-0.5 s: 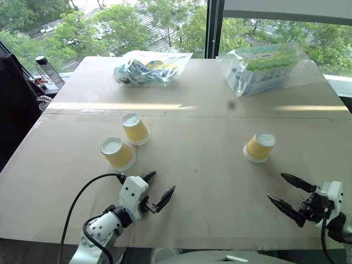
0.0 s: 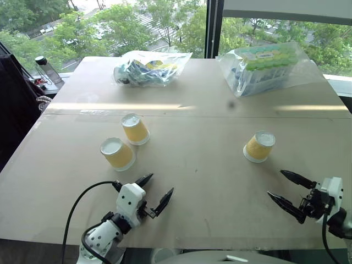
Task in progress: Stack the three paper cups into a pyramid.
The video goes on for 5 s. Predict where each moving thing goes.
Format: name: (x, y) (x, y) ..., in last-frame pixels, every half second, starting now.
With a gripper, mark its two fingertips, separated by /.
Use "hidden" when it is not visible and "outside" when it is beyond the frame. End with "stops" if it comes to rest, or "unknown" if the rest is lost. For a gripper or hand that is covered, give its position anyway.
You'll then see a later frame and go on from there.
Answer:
yellow paper cup: (118, 154) (117, 153) (117, 151) (113, 148) (150, 151) (184, 124) (193, 126) stops
yellow paper cup: (260, 147) (260, 147) (260, 147) (260, 147) (260, 147) (260, 147) (260, 147) (260, 147) (260, 147) (254, 145) (230, 134)
left gripper: (153, 173)/(174, 188) (131, 161)/(155, 170) (108, 148)/(137, 152) (98, 141)/(122, 140) (138, 142)/(156, 148) (177, 115)/(191, 118) (185, 112)/(205, 124) (184, 109)/(204, 128) (187, 128)/(197, 155) (184, 132)/(193, 159) (165, 141)/(179, 162)
right gripper: (280, 170)/(267, 191) (265, 165)/(256, 193) (250, 160)/(244, 195) (241, 158)/(238, 197) (254, 150)/(247, 185) (266, 130)/(247, 152) (266, 134)/(247, 157) (276, 133)/(254, 146) (274, 131)/(254, 142) (261, 129)/(248, 137) (235, 118)/(222, 127)

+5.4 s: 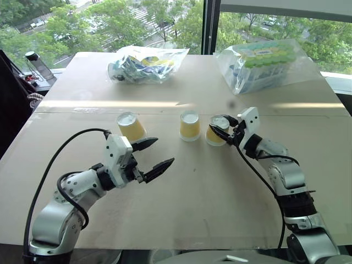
yellow paper cup: (135, 128) (135, 128) (135, 128) (135, 128) (135, 126) (134, 124) (167, 98) (203, 94) (201, 103) stops
yellow paper cup: (217, 131) (210, 128) stops
left gripper: (158, 139)/(175, 158) (152, 137)/(169, 155) (132, 129)/(155, 142) (113, 121)/(140, 129) (110, 115)/(137, 120) (118, 115)/(139, 118) (158, 89)/(173, 95) (197, 82)/(208, 94) (197, 90)/(207, 103) (196, 91)/(206, 106) (188, 84)/(202, 103)
right gripper: (221, 115)/(209, 124) (211, 111)/(200, 121) (218, 124)/(208, 139) (226, 137)/(217, 157) (231, 132)/(222, 156) (233, 124)/(224, 152) (254, 120)/(241, 146) (271, 118)/(254, 142) (273, 117)/(255, 141) (273, 116)/(255, 140) (271, 121)/(255, 145)

